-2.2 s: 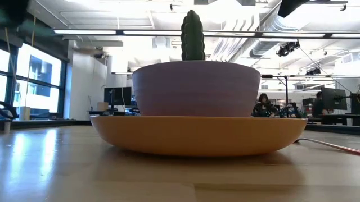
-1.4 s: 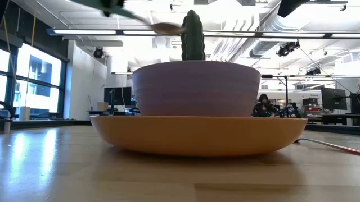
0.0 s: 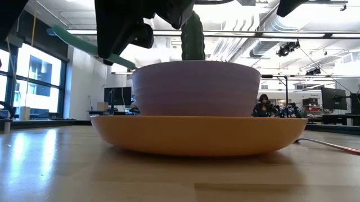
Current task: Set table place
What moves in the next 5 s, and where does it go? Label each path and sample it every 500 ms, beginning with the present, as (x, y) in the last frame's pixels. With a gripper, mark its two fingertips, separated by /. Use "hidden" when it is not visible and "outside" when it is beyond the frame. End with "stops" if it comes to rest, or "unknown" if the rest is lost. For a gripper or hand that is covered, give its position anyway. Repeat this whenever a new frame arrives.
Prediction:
spoon with green handle: (119, 61) (137, 66) (141, 70) (142, 74) (145, 77) (154, 79) stops
robot's left gripper: (107, 43)/(105, 40) (125, 49)/(124, 46) (133, 53)/(131, 50) (132, 63)/(131, 61) (135, 63)/(133, 61) (137, 66)/(133, 59) (168, 30)/(168, 22) outside outside outside outside
robot's right gripper: (278, 16)/(282, 17) (278, 16)/(282, 17) (278, 16)/(282, 17) (278, 16)/(282, 17) (278, 16)/(282, 17) (278, 16)/(282, 17) (278, 16)/(281, 17) outside outside outside outside

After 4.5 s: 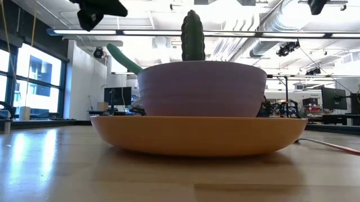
robot's left gripper: outside outside (87, 4)/(87, 4) (83, 21)/(83, 21) (83, 22)/(83, 22) (84, 24)/(84, 24) stops
robot's right gripper: outside outside outside (291, 8)/(291, 8) (295, 38)/(295, 38) (295, 42)/(295, 42) (287, 64)/(287, 64) (285, 67)/(285, 67) stops

